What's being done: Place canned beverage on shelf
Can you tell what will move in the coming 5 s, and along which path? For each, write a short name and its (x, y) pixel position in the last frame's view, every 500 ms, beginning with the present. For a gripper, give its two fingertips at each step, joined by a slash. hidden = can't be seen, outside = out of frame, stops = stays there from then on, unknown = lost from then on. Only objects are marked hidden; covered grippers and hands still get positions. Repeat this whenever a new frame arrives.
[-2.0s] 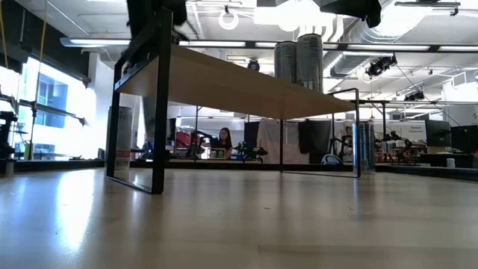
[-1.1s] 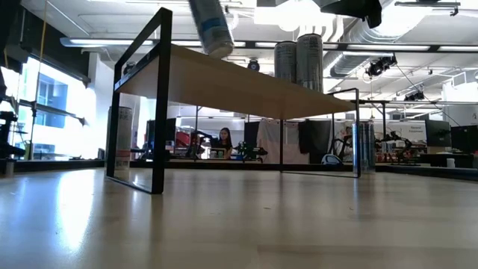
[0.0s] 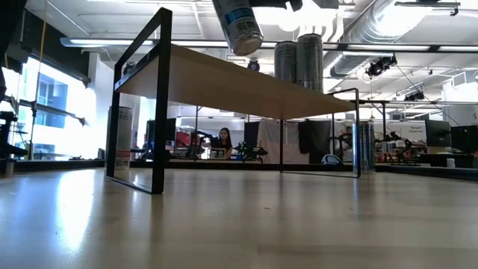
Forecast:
silver can with blue band: (234, 14) (248, 9) (246, 8) (248, 8) (267, 8) (317, 2) hidden (304, 0) (292, 33) (276, 21) (272, 28)
robot's right gripper: outside/(242, 3) outside/(237, 12) outside/(235, 9) outside/(235, 8) outside/(249, 13) (307, 1)/(312, 18) outside outside (272, 26)/(285, 39) (257, 19)/(275, 27) (251, 29)/(270, 33)

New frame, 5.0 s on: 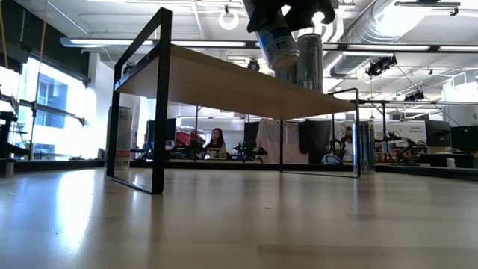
silver can with blue band: (272, 28) (286, 26) (305, 21) (286, 37) (283, 38) stops
robot's right gripper: (251, 29)/(270, 33) (259, 25)/(274, 35) (287, 10)/(294, 30) (266, 25)/(275, 41) (261, 36)/(271, 52) (261, 38)/(271, 56) (259, 42)/(269, 58) (257, 44)/(272, 65) (260, 41)/(274, 62) (282, 42)/(293, 64) (321, 32)/(326, 60)

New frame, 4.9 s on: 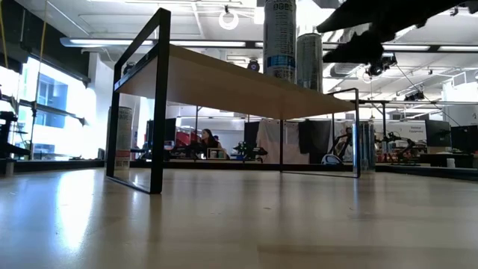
silver can with blue band: (280, 39) (280, 39) (280, 39) (280, 39) (280, 39) (280, 39) (279, 41) (279, 47) (278, 51) (276, 54) (275, 56)
robot's right gripper: (316, 31)/(321, 59) (332, 14)/(329, 55) outside/(331, 15) (302, 20)/(302, 20) (284, 36)/(284, 36) (279, 36)/(279, 36) (281, 44)/(281, 44) (280, 51)/(280, 51) (282, 57)/(282, 57) (282, 62)/(282, 62) (281, 66)/(281, 66)

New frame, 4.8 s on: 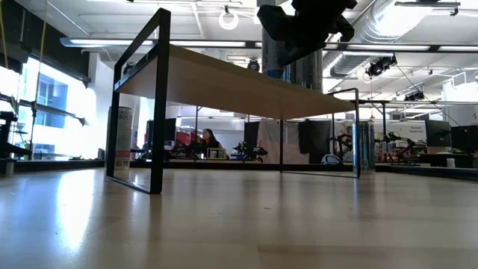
silver can with blue band: (276, 55) (274, 57) (272, 59) (271, 61) stops
robot's right gripper: (282, 64)/(282, 64) (281, 69)/(281, 69) (279, 71)/(279, 71) (279, 74)/(279, 74) (277, 76)/(277, 76) (276, 76)/(276, 76) (277, 78)/(277, 78) (277, 78)/(277, 78) (282, 68)/(282, 68) (346, 50)/(346, 50) outside

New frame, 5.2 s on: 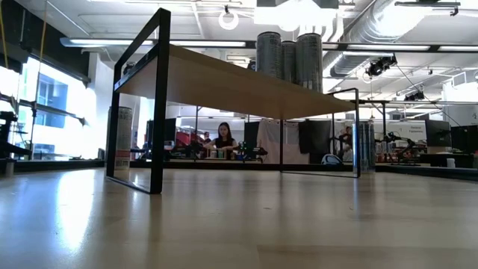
robot's right gripper: outside outside outside outside outside outside outside outside outside (332, 9)/(332, 9) (332, 9)/(332, 9)

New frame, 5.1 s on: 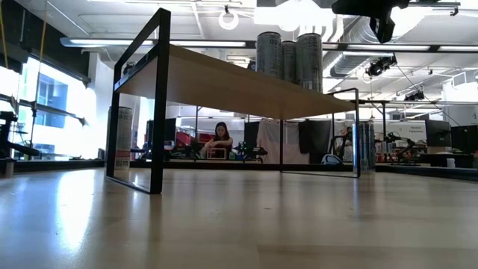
robot's right gripper: (332, 9)/(332, 9) (332, 9)/(332, 9) (331, 9)/(331, 9) (316, 10)/(316, 10) outside outside outside outside outside outside outside

